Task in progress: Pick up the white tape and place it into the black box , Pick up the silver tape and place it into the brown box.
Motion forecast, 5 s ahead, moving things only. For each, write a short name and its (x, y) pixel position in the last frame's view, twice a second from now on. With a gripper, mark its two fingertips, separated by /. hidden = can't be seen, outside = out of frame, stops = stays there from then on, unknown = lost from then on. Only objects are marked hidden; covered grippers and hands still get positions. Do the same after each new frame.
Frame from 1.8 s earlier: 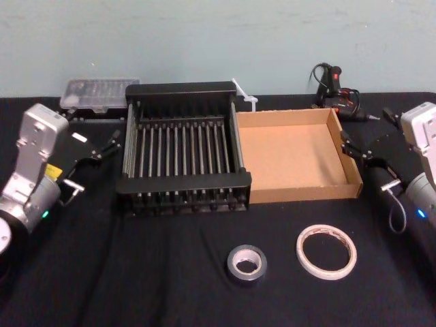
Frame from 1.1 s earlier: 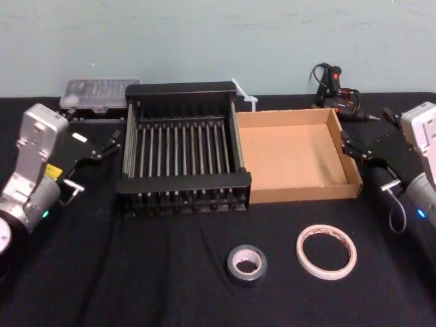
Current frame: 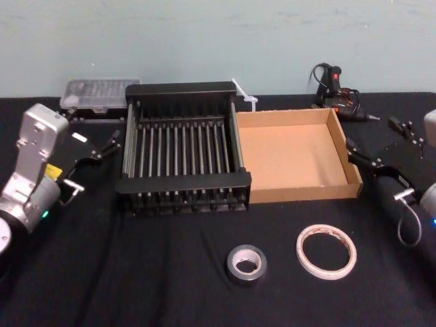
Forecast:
robot's right gripper: (351, 140)/(391, 122) (357, 155)/(397, 135) (353, 178)/(391, 157) (338, 210)/(372, 187) (332, 226)/(365, 204) (328, 232)/(360, 211) (327, 238)/(359, 217) (327, 239)/(359, 217) (333, 234)/(352, 221) (342, 230)/(347, 226) (343, 229)/(347, 227)

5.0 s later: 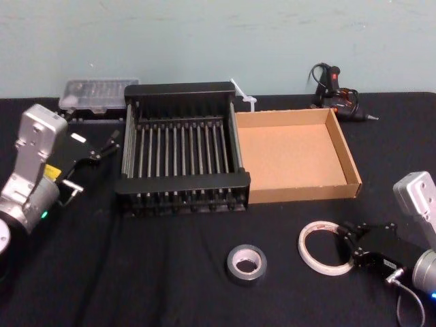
white tape roll: (327, 248) (328, 233) (328, 219) (329, 202) (310, 183) (279, 166) (252, 146) (230, 136) (215, 128) (206, 123) (205, 122)
robot's right gripper: (343, 229)/(347, 227) (343, 217)/(346, 215) (346, 199)/(350, 196) (351, 183)/(355, 181) (329, 166)/(333, 164) (298, 148)/(302, 146) (272, 128)/(275, 127) (247, 119)/(250, 117) (229, 110)/(233, 108) (221, 105)/(224, 103) (220, 105)/(223, 103)

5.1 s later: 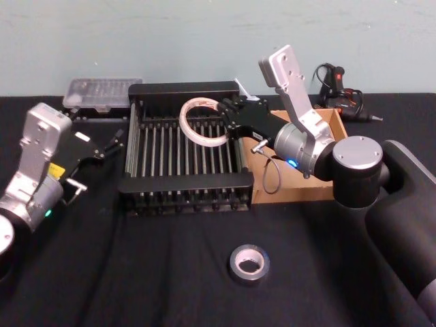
white tape roll: (205, 122) (206, 134) (207, 145) (208, 155) stops
robot's right gripper: (220, 105)/(223, 103) (217, 106)/(225, 101) (208, 110)/(231, 96) (211, 114)/(243, 95) (224, 120)/(256, 101) (238, 131)/(271, 111) (258, 152)/(291, 130) (272, 179)/(304, 153) (272, 213)/(303, 184) (265, 237)/(294, 208) (254, 245)/(283, 216)

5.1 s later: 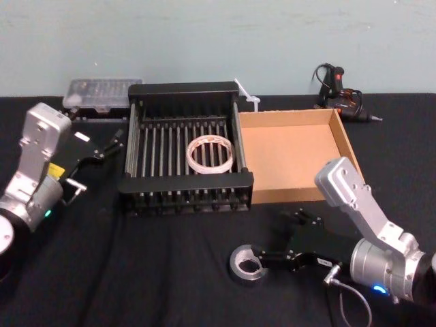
silver tape roll: (247, 265) (247, 265) (247, 265) (247, 265) (247, 265) (248, 264) (248, 261) (249, 258) (247, 253) (245, 243) (245, 224)
robot's right gripper: (253, 247)/(281, 217) (248, 251)/(275, 220) (246, 255)/(272, 224) (242, 255)/(269, 225) (243, 256)/(269, 226) (246, 250)/(264, 230) (254, 243)/(260, 237) (253, 242)/(258, 237) (253, 238)/(258, 233) (251, 228)/(256, 222) (250, 208)/(255, 203)

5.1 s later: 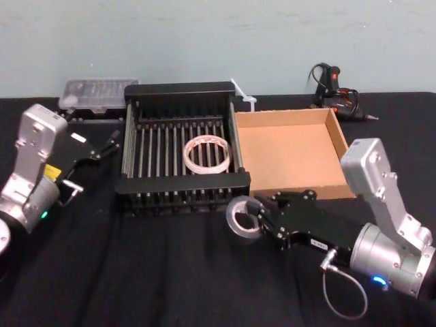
silver tape roll: (245, 220) (256, 189) (277, 152) (285, 138) (290, 134) (292, 137) (292, 143) (292, 147) (292, 161) stops
robot's right gripper: (251, 203)/(256, 198) (266, 173)/(272, 168) (289, 139)/(296, 136) (299, 125)/(305, 123) (302, 123)/(308, 121) (301, 128)/(306, 127) (300, 134)/(305, 133) (300, 134)/(305, 133) (292, 135)/(311, 130) (285, 137)/(318, 129) (292, 138)/(328, 129)

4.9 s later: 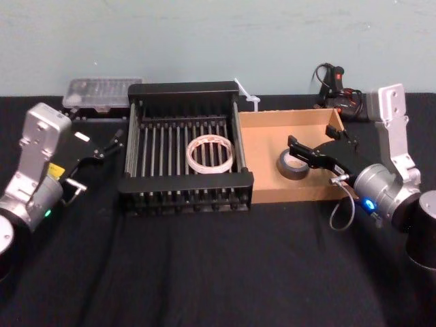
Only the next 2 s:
robot's right gripper: (291, 138)/(326, 129) (301, 140)/(340, 131) (312, 145)/(353, 134) (308, 152)/(350, 141) (305, 158)/(347, 146)

